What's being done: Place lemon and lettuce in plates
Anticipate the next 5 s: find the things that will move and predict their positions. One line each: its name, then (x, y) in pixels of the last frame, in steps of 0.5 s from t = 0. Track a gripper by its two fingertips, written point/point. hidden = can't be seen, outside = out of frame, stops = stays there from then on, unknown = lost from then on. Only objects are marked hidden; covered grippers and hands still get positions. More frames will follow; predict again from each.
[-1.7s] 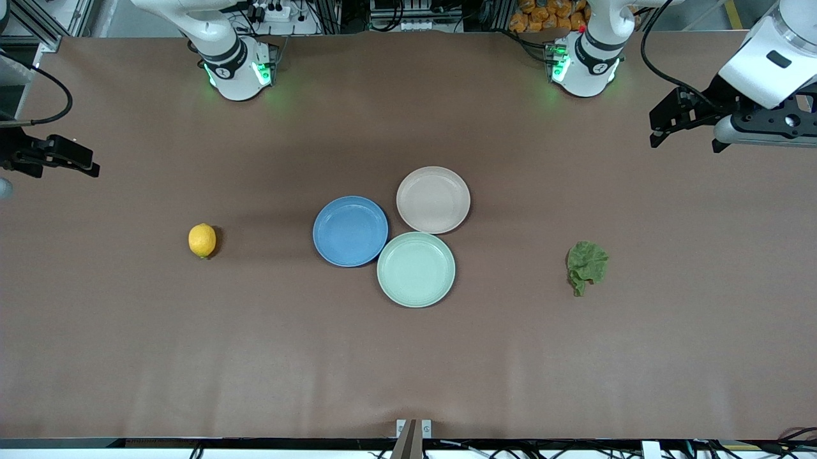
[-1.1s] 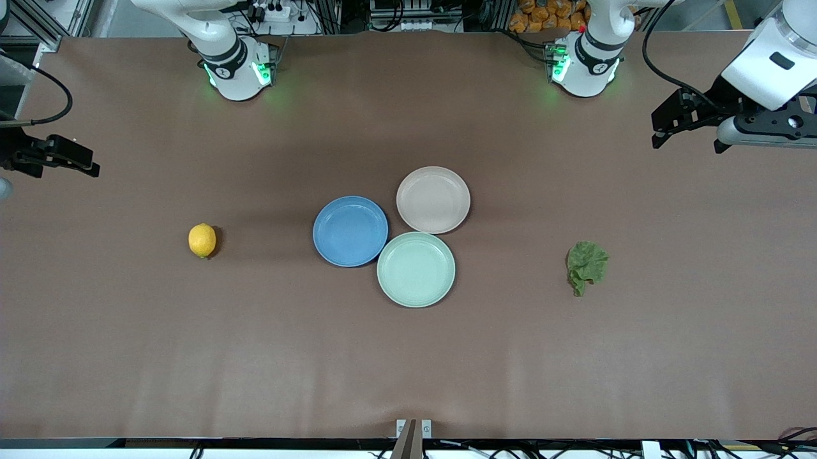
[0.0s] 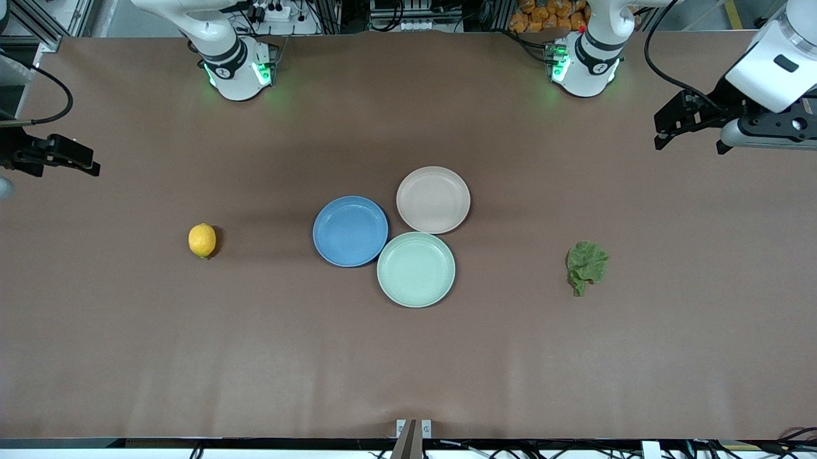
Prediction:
robot's left gripper: (659, 146)/(715, 150) (658, 147)/(715, 150) (658, 147)/(714, 150) (653, 151)/(709, 154) (628, 194)/(678, 197) (604, 233)/(649, 236) (589, 256)/(630, 258) (593, 273)/(632, 273) (583, 276)/(618, 276) (574, 276)/(608, 274) (573, 273)/(606, 272)
robot's right gripper: (45, 172)/(97, 171) (45, 172)/(97, 171) (45, 172)/(97, 171) (45, 172)/(97, 171) (46, 172)/(98, 171) (50, 170)/(101, 169) (64, 184)/(112, 184) (96, 213)/(140, 212) (120, 228)/(160, 227) (132, 237)/(170, 236) (156, 236)/(191, 234)

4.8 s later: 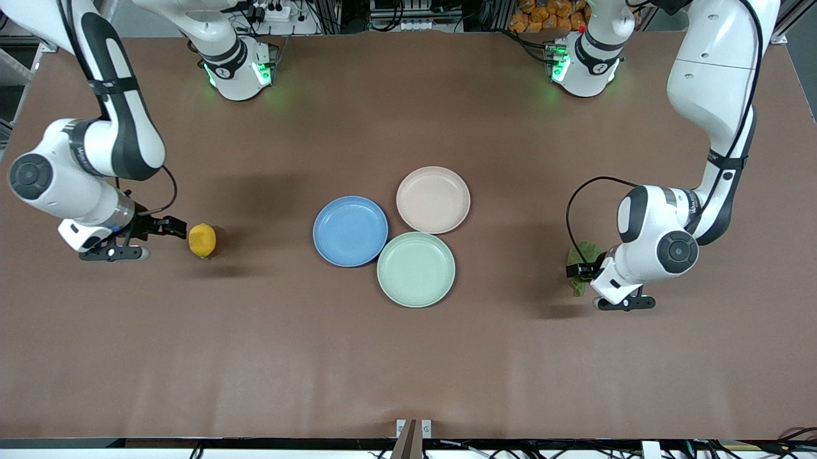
yellow lemon: (202, 240) (202, 240) (202, 240) (202, 240) (202, 240) (200, 240) (200, 242) (203, 243) (215, 246) (256, 243) (296, 235)
green lettuce leaf: (586, 266) (586, 266) (586, 266) (586, 268) (586, 271) (571, 266) (529, 247) (484, 223) (443, 194) (435, 190) (432, 193)
robot's left gripper: (572, 275)/(606, 273) (572, 274)/(605, 271) (568, 273)/(600, 271) (569, 273)/(590, 270) (574, 273)/(576, 273) (563, 270)/(565, 270) (517, 252)/(519, 252) (472, 225)/(474, 224) (437, 197)/(439, 197) (431, 190)/(433, 190) (428, 192)/(439, 191)
robot's right gripper: (147, 237)/(183, 236) (163, 234)/(198, 232) (173, 240)/(206, 238) (177, 242)/(209, 241) (181, 244)/(213, 242) (186, 246)/(214, 244) (192, 246)/(213, 245) (192, 247)/(213, 245) (206, 250)/(228, 249) (247, 246)/(270, 246) (286, 235)/(309, 235)

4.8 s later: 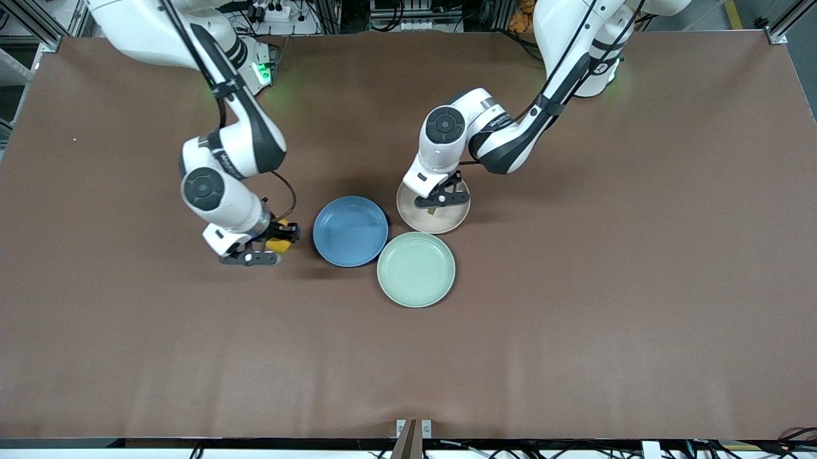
yellow lemon: (280, 237) (314, 232) (336, 233) (346, 231) stops
robot's left gripper: (431, 190)/(433, 190) (422, 193)/(445, 191) (422, 206)/(456, 202) (453, 230)/(489, 226) (494, 249)/(532, 248) (517, 248)/(556, 249) (549, 249)/(589, 251) (578, 224)/(618, 224) (584, 200)/(624, 198) (602, 207)/(646, 205) (620, 202)/(669, 200)
robot's right gripper: (269, 239)/(292, 239) (303, 232)/(325, 232) (324, 235)/(345, 235) (334, 234)/(355, 234) (331, 235)/(363, 237) (315, 240)/(349, 244) (274, 249)/(311, 248) (219, 254)/(259, 251) (177, 255)/(220, 254) (142, 243)/(186, 241) (134, 215)/(180, 213)

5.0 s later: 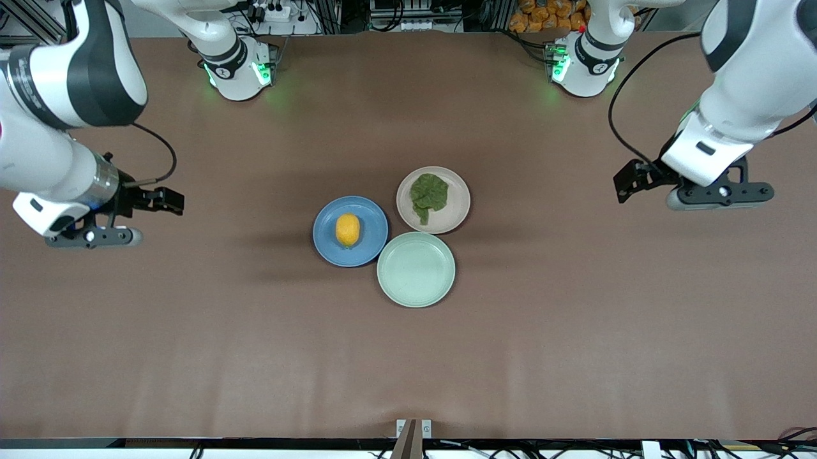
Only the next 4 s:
robot's left gripper: (621, 199)/(670, 198) (642, 176)/(696, 178) (648, 164)/(703, 167) (654, 154)/(709, 158) (656, 153)/(712, 157) (656, 153)/(712, 157) stops
robot's right gripper: (133, 213)/(179, 210) (111, 185)/(160, 183) (81, 164)/(132, 163) (37, 165)/(93, 165) (33, 177)/(89, 177) (39, 182)/(94, 181) (44, 172)/(98, 170) stops

